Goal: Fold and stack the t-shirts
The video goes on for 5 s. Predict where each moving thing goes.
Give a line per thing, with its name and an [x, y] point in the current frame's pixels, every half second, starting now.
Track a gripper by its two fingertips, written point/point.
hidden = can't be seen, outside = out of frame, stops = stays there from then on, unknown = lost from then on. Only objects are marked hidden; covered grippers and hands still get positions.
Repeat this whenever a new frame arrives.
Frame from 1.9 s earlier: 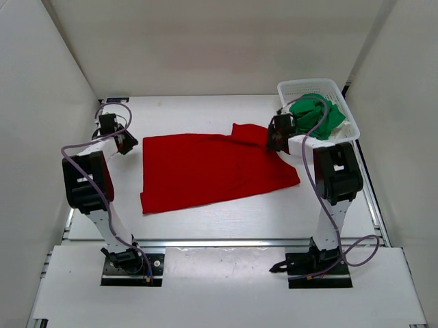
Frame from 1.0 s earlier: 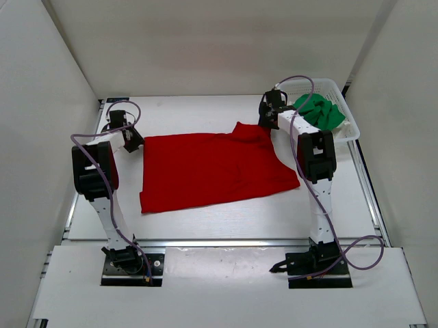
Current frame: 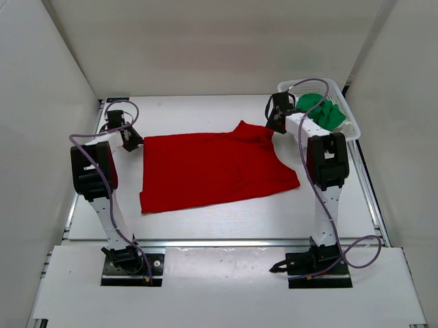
red t-shirt: [214, 169] [214, 169] [214, 169] [214, 169] [214, 168] [214, 168] [214, 168] [214, 168] [217, 177] [219, 180] [219, 181]
white plastic basket: [319, 111] [327, 109] stops
robot's left gripper: [138, 146]/[142, 143] [138, 145]/[142, 142] [137, 146]/[142, 141] [136, 148]/[143, 142] [138, 144]/[144, 139] [145, 142]/[148, 139] [146, 141]/[146, 141] [138, 139]/[138, 139] [136, 159]/[136, 159] [138, 176]/[138, 176] [137, 173]/[141, 169]
robot's right gripper: [272, 128]/[278, 130] [273, 127]/[279, 130] [273, 128]/[278, 130] [272, 129]/[273, 130] [271, 120]/[272, 121] [268, 125]/[270, 125] [269, 121]/[270, 122] [281, 121]/[282, 122] [292, 150]/[294, 150] [292, 175]/[294, 176] [288, 179]/[290, 180]

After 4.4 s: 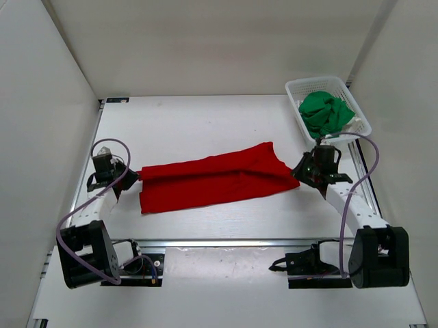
red t-shirt: [219, 180] [219, 181] [219, 181] [219, 181] [220, 181] [220, 181] [221, 178] [219, 170] [217, 166] [216, 166] [213, 165]
robot's left gripper: [138, 175]/[138, 175] [135, 174]/[138, 169] [150, 173]/[155, 170] [141, 173]/[146, 169] [140, 172]/[145, 167] [141, 173]/[148, 167] [149, 169]/[149, 169] [144, 165]/[144, 165] [141, 162]/[142, 161] [143, 163]/[143, 163] [136, 163]/[136, 163]
robot's right gripper: [292, 172]/[293, 173] [290, 180]/[293, 181] [256, 166]/[266, 167] [254, 175]/[256, 175] [248, 182]/[253, 182] [275, 152]/[281, 155] [271, 143]/[272, 144] [276, 126]/[278, 128] [272, 131]/[278, 133] [267, 132]/[268, 133] [274, 133]/[275, 134]

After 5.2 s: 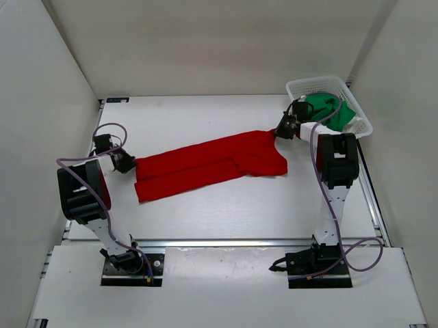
robot's left gripper: [136, 163]/[136, 163] [131, 158]/[132, 157] [128, 161]/[131, 156] [148, 183]/[149, 182] [133, 146]/[133, 146] [137, 163]/[137, 163] [134, 177]/[134, 177] [150, 156]/[150, 156] [155, 175]/[155, 175] [154, 173]/[154, 173] [181, 169]/[181, 169]
robot's right gripper: [274, 133]/[276, 134] [272, 125]/[274, 125] [269, 137]/[271, 137] [255, 164]/[256, 164] [255, 163]/[257, 163] [254, 163]/[255, 163] [257, 162]/[258, 162] [252, 162]/[253, 163] [250, 162]/[251, 162] [238, 152]/[239, 152] [210, 153]/[211, 153]

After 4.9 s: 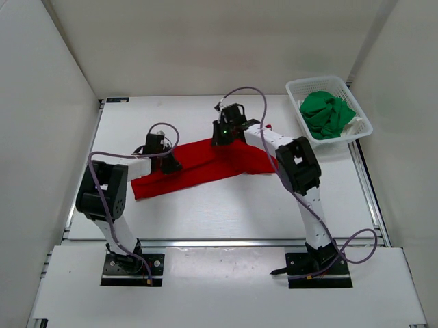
red t-shirt: [208, 163] [211, 166] [212, 167] [210, 167] [204, 166] [203, 156] [203, 156] [203, 156] [232, 161] [237, 162] [236, 163]
robot's left gripper: [181, 167]/[181, 167] [176, 178]/[176, 178] [159, 186]/[159, 186] [171, 163]/[171, 163] [152, 187]/[152, 187] [174, 171]/[175, 170] [179, 190]/[180, 189] [174, 195]/[176, 194] [188, 209]/[192, 209] [197, 214]/[207, 215] [209, 215]/[214, 216]
robot's right gripper: [212, 146]/[213, 146] [219, 164]/[220, 164] [226, 161]/[228, 161] [237, 155]/[238, 155] [245, 142]/[246, 142] [234, 109]/[238, 110] [216, 179]/[223, 179] [196, 179]/[197, 180] [253, 179]/[260, 182] [264, 212]/[269, 213] [262, 223]/[263, 223]

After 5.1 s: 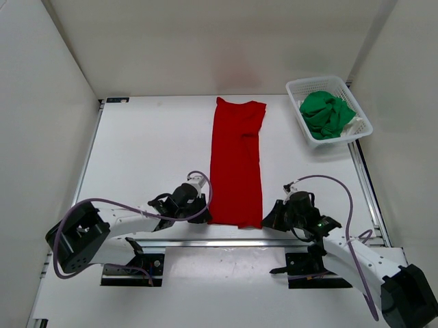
red t-shirt: [236, 163] [234, 169] [234, 169] [235, 163] [235, 156] [236, 150] [236, 148] [236, 147] [229, 160] stops
robot's left gripper: [210, 217]/[212, 217] [208, 225]/[208, 225] [207, 225]/[215, 225] [208, 228]/[208, 228] [208, 172]/[208, 172] [208, 154]/[208, 154] [202, 148]/[205, 146] [213, 178]/[215, 177] [207, 196]/[209, 196] [212, 198]/[214, 197] [211, 200]/[213, 200]
robot's right gripper: [261, 223]/[262, 224] [258, 226]/[264, 228] [258, 231]/[261, 231] [257, 238]/[258, 238] [265, 182]/[267, 182] [263, 156]/[264, 156] [263, 143]/[268, 145] [253, 178]/[254, 178] [260, 187]/[261, 187] [226, 176]/[227, 176] [224, 161]/[225, 160]

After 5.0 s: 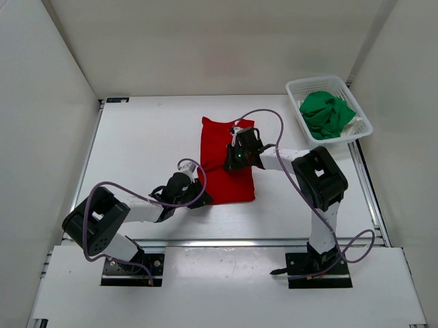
red t-shirt: [227, 162] [227, 162] [227, 162] [227, 162] [227, 169] [228, 189] [231, 170] [231, 160] stops
robot's left gripper: [211, 200]/[213, 200] [204, 197]/[208, 196] [194, 203]/[203, 201] [201, 202]/[207, 201] [204, 202]/[204, 202] [201, 232]/[201, 232] [207, 159]/[207, 159] [207, 140]/[207, 140] [200, 134]/[203, 132] [217, 172]/[220, 171] [215, 151]/[218, 149]
robot's right gripper: [224, 167]/[226, 167] [235, 155]/[236, 155] [251, 194]/[252, 195] [252, 194]/[262, 196] [249, 197]/[250, 198] [244, 231]/[245, 230] [259, 167]/[261, 167] [255, 138]/[256, 139] [254, 133]/[255, 133] [244, 151]/[246, 152] [247, 142]/[248, 142]

